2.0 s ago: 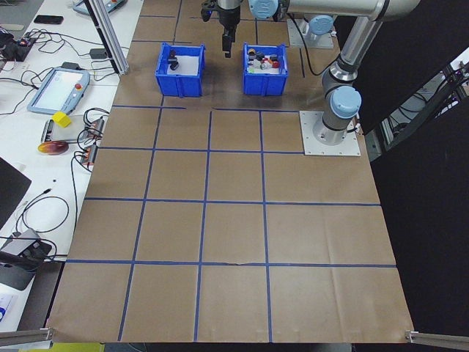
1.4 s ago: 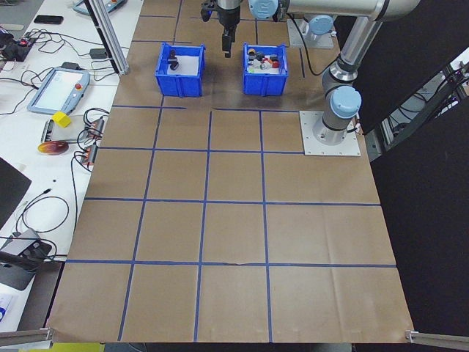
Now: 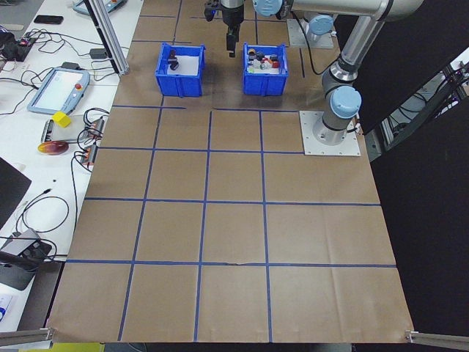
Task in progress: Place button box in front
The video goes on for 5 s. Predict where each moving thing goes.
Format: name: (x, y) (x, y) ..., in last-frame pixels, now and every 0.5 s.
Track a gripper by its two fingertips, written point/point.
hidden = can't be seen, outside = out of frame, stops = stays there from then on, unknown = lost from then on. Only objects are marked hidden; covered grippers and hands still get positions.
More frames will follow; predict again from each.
blue bin full of buttons: (265, 70) (265, 70) (265, 70) (265, 70) (265, 70) (265, 70) (265, 70) (265, 70) (263, 69) (259, 66) (255, 63)
blue bin with white foam and few buttons: (180, 70) (180, 70) (180, 70) (180, 70) (180, 70) (180, 70) (180, 70) (180, 70) (178, 63) (171, 45) (165, 26)
left gripper: outside outside outside outside (193, 34)/(213, 36) (192, 45)/(211, 46) (190, 57)/(210, 56) (193, 63)/(206, 62) (194, 56)/(200, 56) (188, 37)/(194, 37) (183, 18)/(189, 18)
right gripper: (232, 57)/(231, 51) (234, 58)/(232, 51) (242, 56)/(245, 51) (253, 53)/(265, 51) (263, 50)/(284, 52) (268, 56)/(288, 57) (272, 61)/(292, 62) (278, 65)/(291, 65) (280, 65)/(287, 65) (276, 61)/(283, 61) (272, 57)/(279, 57)

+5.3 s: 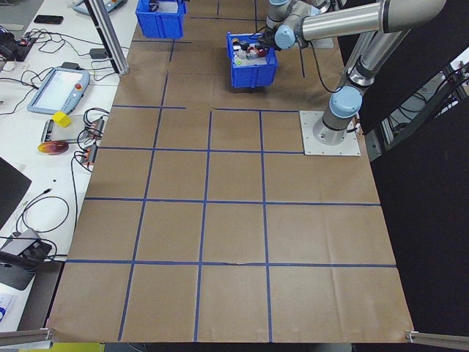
blue bin full of buttons: (252, 62) (228, 58) (203, 54) (187, 55) (178, 60) (178, 63) (179, 65) stops
blue bin with white foam and few buttons: (161, 15) (173, 10) (185, 5) (197, 3) (209, 2) (213, 3) (216, 3) (219, 6) (226, 15) (232, 24) (237, 33)
left gripper: (179, 6)/(185, 6) outside outside outside outside outside outside outside outside outside (252, 25)/(257, 25)
right gripper: (269, 55)/(276, 55) (244, 52)/(252, 52) (220, 49)/(227, 49) (203, 51)/(210, 51) (196, 57)/(203, 57) (195, 59)/(202, 59) (196, 59)/(204, 59) (199, 59)/(205, 59) (209, 57)/(208, 53) (218, 55)/(212, 48) (227, 53)/(218, 45)

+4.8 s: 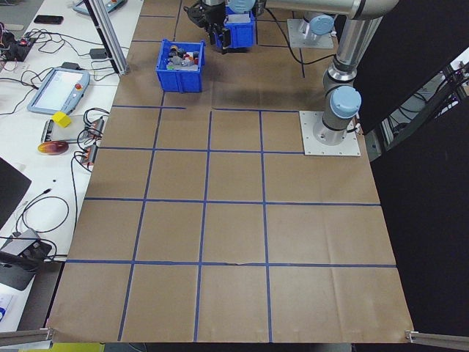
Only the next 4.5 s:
blue bin with white foam and few buttons: (236, 29) (239, 39) (242, 49) (245, 59) stops
left gripper: (251, 21)/(256, 21) (254, 30)/(259, 30) (257, 39)/(262, 39) (260, 48)/(265, 48) (258, 38)/(268, 37) (256, 28)/(270, 27) outside outside outside outside
right gripper: (224, 54)/(213, 45) (231, 53)/(224, 45) (239, 53)/(236, 45) (247, 52)/(247, 45) (246, 53)/(246, 47) (244, 54)/(244, 48) stops

